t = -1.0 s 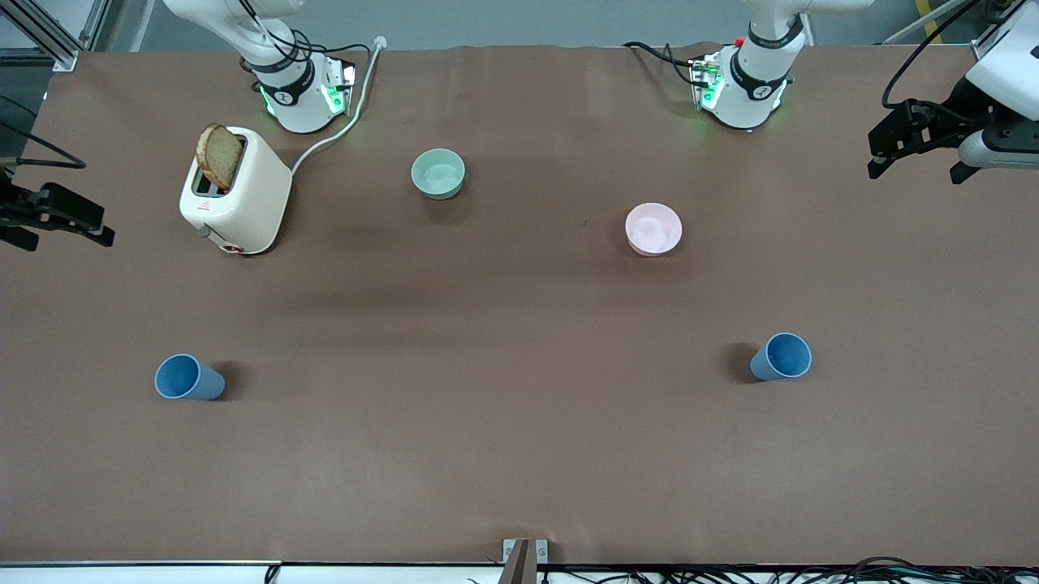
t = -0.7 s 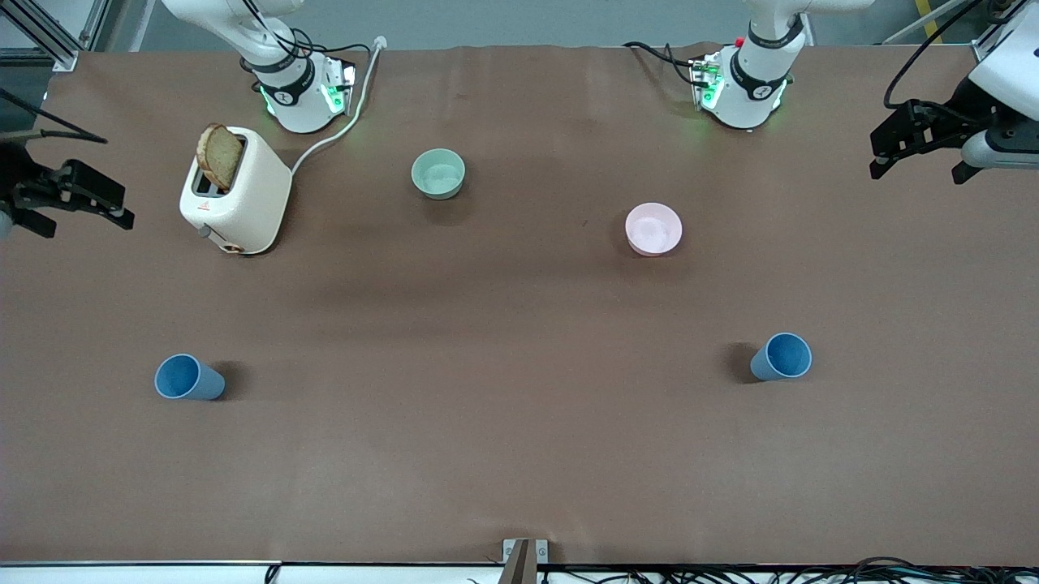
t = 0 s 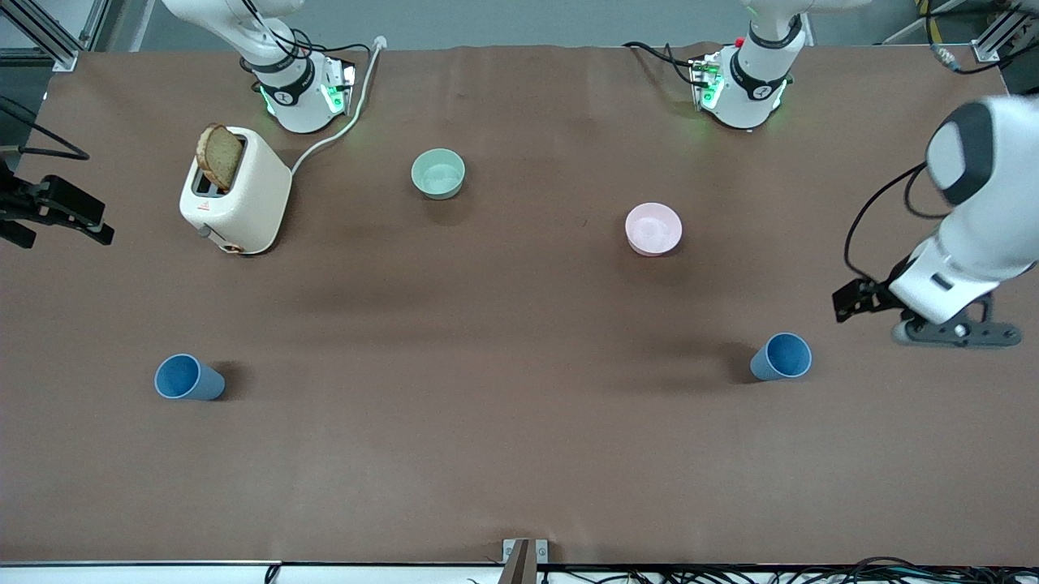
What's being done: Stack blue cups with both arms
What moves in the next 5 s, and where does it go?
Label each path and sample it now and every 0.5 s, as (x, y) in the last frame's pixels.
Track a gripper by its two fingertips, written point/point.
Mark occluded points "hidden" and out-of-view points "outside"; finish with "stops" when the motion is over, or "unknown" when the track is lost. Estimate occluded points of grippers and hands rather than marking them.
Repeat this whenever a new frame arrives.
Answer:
blue cup: (190, 378) (190, 378) (190, 378) (190, 377) (195, 369) (199, 362) (247, 344) (370, 309) (493, 275) (529, 274) (525, 286)
blue cup: (781, 357) (781, 357) (779, 357) (742, 353) (661, 337) (580, 320) (529, 310) stops
robot's left gripper: (841, 318)/(900, 321) (798, 345)/(847, 347) (783, 349)/(805, 351) (760, 356)/(762, 356) (609, 309)/(611, 309) (548, 303)/(549, 302) (563, 334)/(589, 327) (719, 312)/(782, 303) (845, 223)/(922, 221) (884, 190)/(960, 190) (889, 185)/(964, 184)
robot's right gripper: (35, 240)/(107, 237) outside/(63, 287) (60, 340)/(113, 348) (110, 356)/(157, 362) (147, 371)/(181, 375) (170, 368)/(172, 369) (209, 339)/(211, 339) (360, 300)/(362, 300) (488, 261)/(490, 262) (513, 269)/(515, 270) (506, 280)/(508, 281)

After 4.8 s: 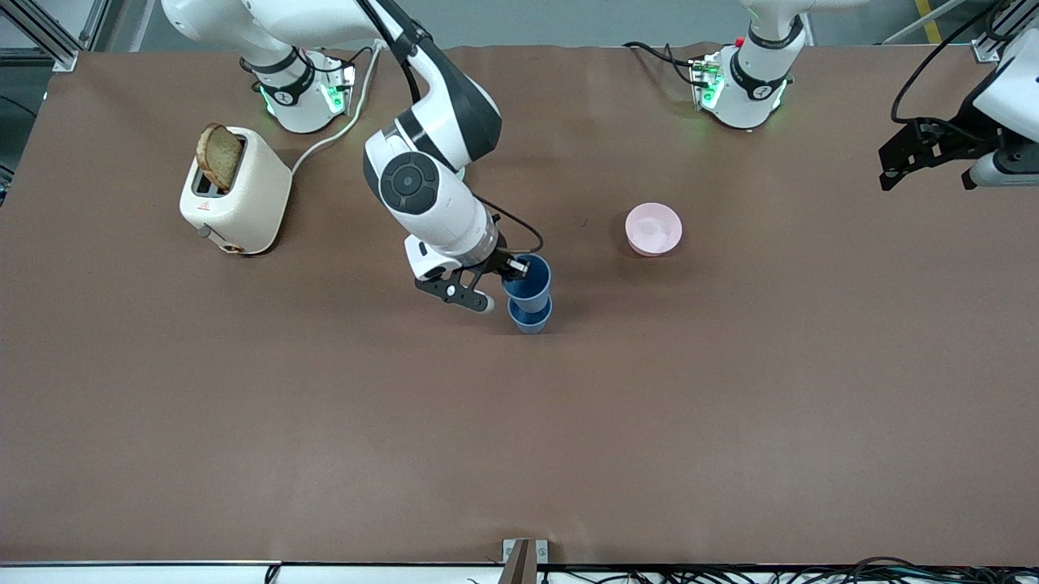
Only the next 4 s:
blue cup: (526, 282) (524, 292) (527, 300) stops
robot's left gripper: (887, 185)/(962, 184) (887, 181)/(962, 180) (866, 175)/(939, 176) (866, 168)/(938, 169) stops
robot's right gripper: (508, 275)/(510, 276) (505, 285)/(507, 285) (505, 291)/(507, 292) (504, 292)/(519, 298) (451, 300)/(492, 318) (227, 296)/(281, 312) (19, 247)/(81, 257) (12, 221)/(76, 226) (5, 195)/(71, 198)

